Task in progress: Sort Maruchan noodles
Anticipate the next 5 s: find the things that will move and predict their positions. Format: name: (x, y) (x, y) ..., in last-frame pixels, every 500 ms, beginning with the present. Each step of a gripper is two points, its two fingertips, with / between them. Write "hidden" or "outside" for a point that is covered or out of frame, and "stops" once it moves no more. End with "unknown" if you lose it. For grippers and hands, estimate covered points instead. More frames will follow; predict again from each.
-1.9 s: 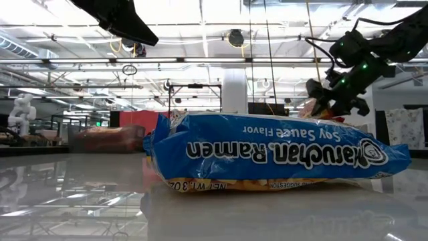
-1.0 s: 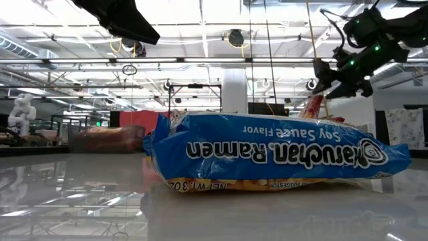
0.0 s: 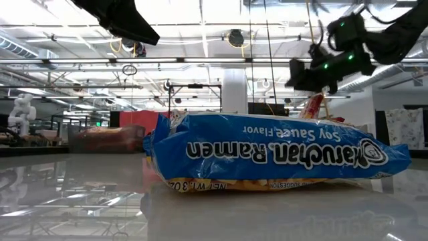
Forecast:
blue ramen packet: (276, 152) (276, 152) (276, 152) (276, 152) (276, 152) (276, 152) (276, 152) (279, 152) (283, 152) (286, 153) (255, 127)
red ramen packet: (310, 112) (314, 115) (318, 118) stops
robot's left gripper: (157, 44)/(159, 40) (157, 44)/(159, 40) (158, 43)/(159, 39) (159, 40)/(161, 34) (162, 60)/(159, 55) (152, 57)/(131, 41) (147, 107)/(120, 97) (150, 161)/(132, 168) (164, 148)/(147, 155) (167, 153)/(158, 157) (187, 105)/(186, 105)
robot's right gripper: (287, 82)/(296, 86) (313, 110)/(318, 109) (311, 100)/(316, 100) (309, 83)/(314, 84) (297, 83)/(300, 86) (299, 75)/(302, 80) (288, 49)/(290, 57) (292, 49)/(293, 58) (303, 49)/(304, 59) (306, 47)/(307, 57) (308, 46)/(307, 55)

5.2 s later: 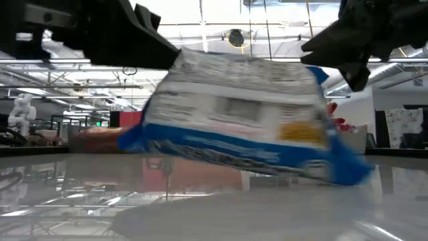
blue ramen packet: (242, 116) (224, 108) (206, 100) (198, 94) (205, 93) (212, 91) (220, 87) (222, 64) (221, 76) (218, 97) (215, 119)
robot's left gripper: (189, 67)/(189, 67) (185, 48)/(185, 48) (188, 53)/(188, 53) (193, 58)/(193, 58) (203, 58)/(203, 58) (203, 61)/(203, 61) (177, 61)/(182, 65) (141, 81)/(145, 83) (131, 89)/(136, 90) (137, 86)/(142, 86) (138, 85)/(142, 86)
robot's right gripper: (303, 46)/(303, 55) (273, 15)/(272, 33) (223, 40)/(231, 53) (210, 61)/(215, 71) (215, 89)/(218, 95) (217, 90)/(219, 92) (224, 90)/(226, 89) (228, 70)/(231, 65) (227, 75)/(230, 71) (224, 112)/(225, 106) (224, 122)/(226, 115)

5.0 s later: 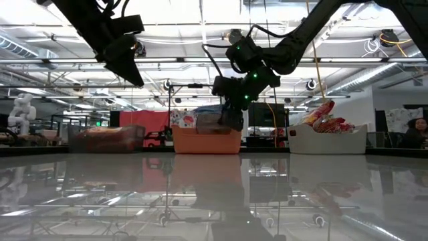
blue ramen packet: (215, 119) (215, 122) (214, 125) (214, 128) (215, 127) (214, 127) (210, 130) stops
robot's left gripper: (138, 85)/(142, 86) (142, 84)/(146, 84) (143, 83)/(147, 82) (149, 79)/(153, 76) (149, 79)/(153, 76) (151, 78)/(155, 75) (151, 78)/(155, 74) (153, 77)/(156, 72) (133, 89)/(133, 84) (47, 71)/(26, 54) outside
robot's right gripper: (224, 122)/(226, 115) (224, 120)/(227, 112) (215, 96)/(219, 95) (219, 114)/(220, 114) (219, 119)/(219, 119) (219, 115)/(219, 115) (215, 119)/(215, 119) (215, 129)/(215, 129) (218, 100)/(218, 100) (228, 79)/(228, 79) (234, 57)/(234, 57)

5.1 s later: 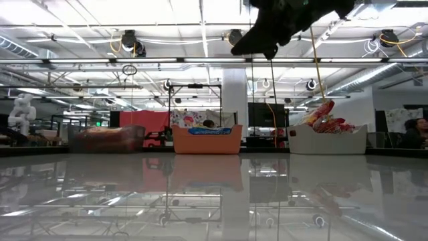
orange and yellow ramen packet: hidden hidden hidden (13, 153) (67, 131) (110, 87) (112, 72) (121, 80) (118, 106) (117, 112) (116, 118)
robot's left gripper: outside outside outside outside (69, 120)/(69, 120) (119, 64)/(119, 64) (115, 52)/(115, 52) (121, 59)/(121, 59) (120, 88)/(120, 88) (113, 104)/(113, 104) (106, 109)/(108, 111)
robot's right gripper: (234, 53)/(234, 53) (239, 37)/(239, 37) (239, 37)/(239, 37) (232, 28)/(232, 28) (231, 30)/(231, 30) (229, 44)/(229, 44) (232, 61)/(232, 61) (235, 68)/(235, 68) stops

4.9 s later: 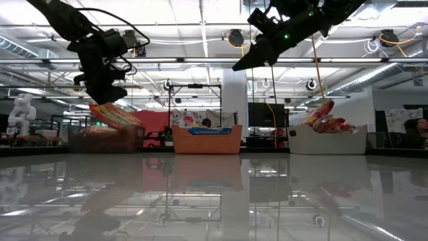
orange and yellow ramen packet: (116, 118) (116, 118) (106, 125) stops
robot's left gripper: (107, 109)/(108, 110) (102, 106)/(109, 111) (106, 95)/(112, 98) (122, 109)/(129, 110) (136, 53)/(137, 50) (133, 52)/(133, 52) (129, 85)/(129, 85) (126, 85)/(126, 85) (125, 82)/(124, 82) stops
robot's right gripper: (236, 69)/(236, 69) (237, 72)/(237, 72) (238, 73)/(238, 73) (237, 71)/(237, 71) (242, 57)/(242, 57) (275, 65)/(275, 65) (303, 97)/(303, 97) (306, 89)/(306, 89) (314, 86)/(314, 86) (321, 74)/(321, 74) (331, 61)/(331, 61)

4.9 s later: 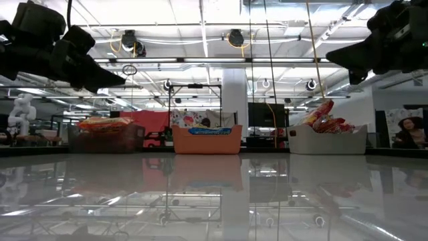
robot's left gripper: (125, 82)/(125, 82) (126, 79)/(125, 79) (126, 79)/(126, 78) (126, 78)/(126, 78) (126, 78)/(126, 78) (127, 73)/(127, 73) (126, 76)/(126, 76) (125, 84)/(125, 84) (121, 75)/(121, 75) (114, 79)/(114, 79) (108, 72)/(108, 72)
robot's right gripper: (328, 63)/(328, 63) (337, 57)/(337, 57) (343, 54)/(343, 54) (336, 60)/(336, 60) (339, 61)/(339, 61) (337, 64)/(337, 64) stops

